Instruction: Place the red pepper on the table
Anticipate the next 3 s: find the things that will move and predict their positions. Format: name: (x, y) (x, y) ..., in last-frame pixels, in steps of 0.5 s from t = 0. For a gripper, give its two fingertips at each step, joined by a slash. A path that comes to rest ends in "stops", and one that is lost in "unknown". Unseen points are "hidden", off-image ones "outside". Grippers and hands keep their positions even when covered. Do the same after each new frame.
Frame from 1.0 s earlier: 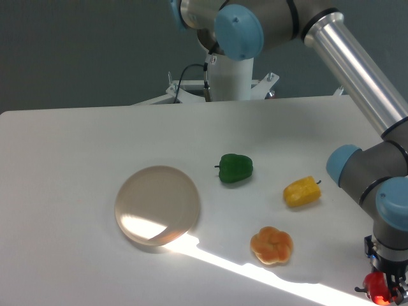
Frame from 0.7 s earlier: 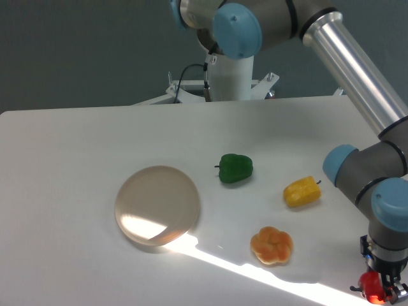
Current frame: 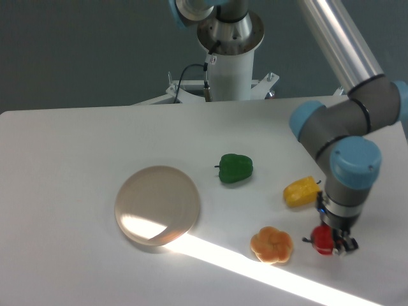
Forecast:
red pepper: (327, 240) (284, 204) (259, 208) (256, 211) (253, 213) stops
gripper: (331, 245)/(322, 227) (292, 209)/(285, 193) (264, 217)/(259, 201) (257, 220)/(252, 204) (256, 220)/(251, 204) (263, 225)/(253, 196) (289, 227)/(276, 197)

